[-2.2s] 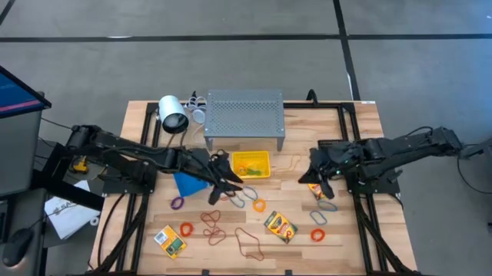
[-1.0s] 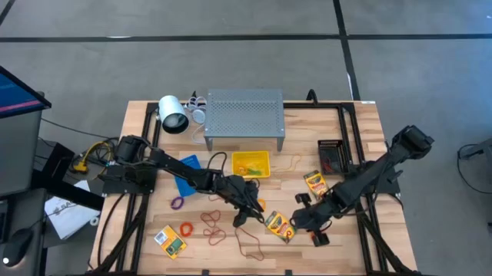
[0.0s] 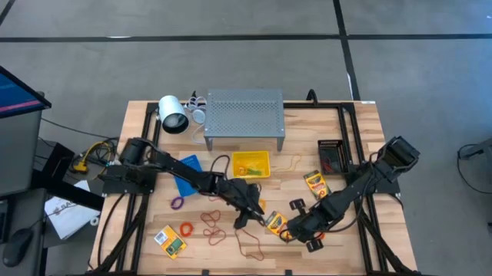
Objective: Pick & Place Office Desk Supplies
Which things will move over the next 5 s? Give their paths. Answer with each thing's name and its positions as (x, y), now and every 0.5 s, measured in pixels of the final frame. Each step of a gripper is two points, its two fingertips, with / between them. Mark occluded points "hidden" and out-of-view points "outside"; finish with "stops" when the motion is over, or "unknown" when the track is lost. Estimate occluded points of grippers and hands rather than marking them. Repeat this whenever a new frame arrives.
robot's right gripper: (296, 230)/(296, 230) (296, 231)/(296, 231) (298, 233)/(298, 233) (299, 234)/(299, 234) (299, 236)/(299, 236) (293, 234)/(293, 234) (289, 231)/(289, 231) (289, 230)/(289, 230) (292, 233)/(291, 229) (293, 231)/(292, 222) (289, 224)/(288, 215)

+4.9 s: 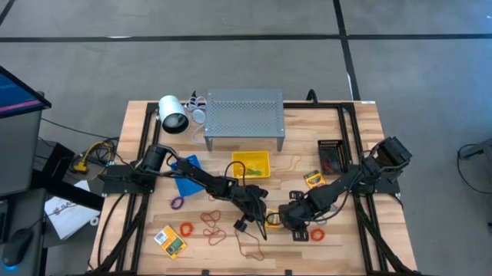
robot's left gripper: (264, 220)/(263, 223) (264, 220)/(263, 222) (263, 221)/(262, 223) (263, 221)/(262, 223) (263, 222)/(262, 224) (263, 223)/(263, 223) (263, 223)/(263, 223) (263, 223)/(263, 223) (264, 223)/(263, 223) (264, 222)/(262, 226) (265, 207)/(263, 213)
robot's right gripper: (289, 225)/(289, 215) (287, 223)/(286, 213) (281, 221)/(281, 211) (274, 221)/(273, 214) (276, 221)/(275, 216) (279, 218)/(279, 217) (283, 216)/(282, 213) (285, 223)/(284, 219) (282, 228)/(281, 218) (281, 227)/(280, 217) (278, 220)/(278, 215)

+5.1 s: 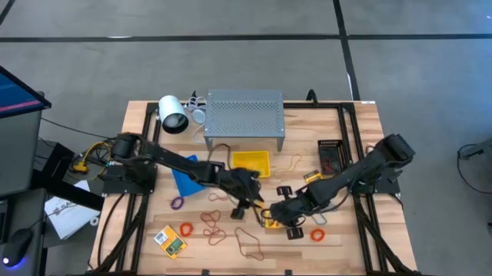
robot's left gripper: (262, 202)/(260, 207) (244, 187)/(244, 192) (243, 186)/(243, 190) (237, 167)/(236, 172) (230, 166)/(230, 170) stops
robot's right gripper: (278, 218)/(277, 216) (268, 208)/(268, 205) (263, 214)/(262, 211) (260, 212)/(259, 209) (258, 211)/(256, 205) (257, 209)/(255, 200) (258, 212)/(256, 207) (257, 212)/(256, 208) (257, 209)/(257, 209) (255, 204)/(255, 204) (253, 176)/(253, 176)

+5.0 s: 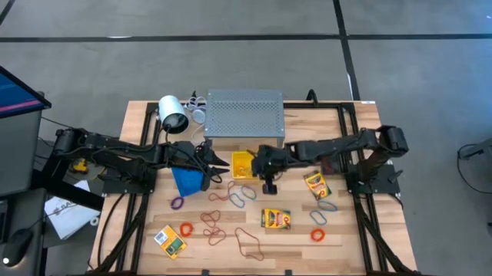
robot's left gripper: (230, 166)/(230, 170) (229, 166)/(229, 171) (229, 166)/(229, 171) (229, 166)/(229, 171) (229, 168)/(229, 173) (230, 182)/(229, 187) (236, 192)/(235, 197) (234, 201)/(232, 205) stops
robot's right gripper: (253, 176)/(253, 176) (254, 165)/(254, 165) (251, 167)/(251, 165) (250, 172)/(251, 165) (253, 173)/(253, 171) (269, 180)/(269, 179) (280, 182)/(280, 181) (283, 183)/(283, 182) stops

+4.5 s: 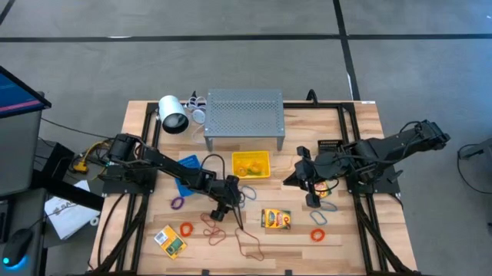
blue rubber band: (238, 202) (238, 202) (240, 204) (245, 197) (248, 189) (249, 189) stops
robot's left gripper: (238, 202)/(234, 210) (237, 202)/(235, 207) (237, 206)/(237, 206) (246, 201)/(246, 201) (248, 189)/(248, 189) stops
robot's right gripper: (284, 184)/(284, 183) (284, 184)/(284, 183) (284, 184)/(284, 183) (286, 184)/(286, 183) (271, 187)/(270, 186) (260, 189)/(258, 181) (254, 189)/(252, 177) (253, 186)/(252, 179) (249, 191)/(248, 185) (249, 187)/(249, 187) (250, 184)/(250, 184)

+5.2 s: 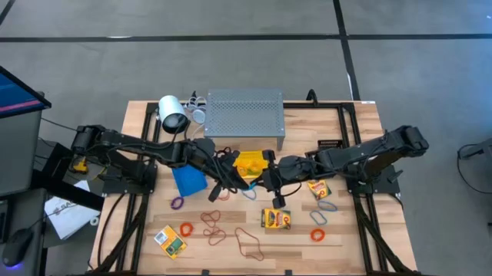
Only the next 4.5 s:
blue rubber band: (251, 186) (276, 167) (303, 159) (315, 148) hidden hidden hidden hidden hidden (328, 163)
robot's left gripper: (248, 189)/(248, 189) (248, 187)/(247, 189) (241, 169)/(240, 171) (226, 164)/(225, 167) stops
robot's right gripper: (251, 182)/(251, 182) (273, 159)/(273, 159) (304, 153)/(304, 153) (318, 144)/(318, 144) (332, 151)/(332, 151) (331, 155)/(331, 155) (333, 153)/(333, 153) (334, 152)/(334, 152) (334, 154)/(334, 153) (332, 158)/(339, 152)

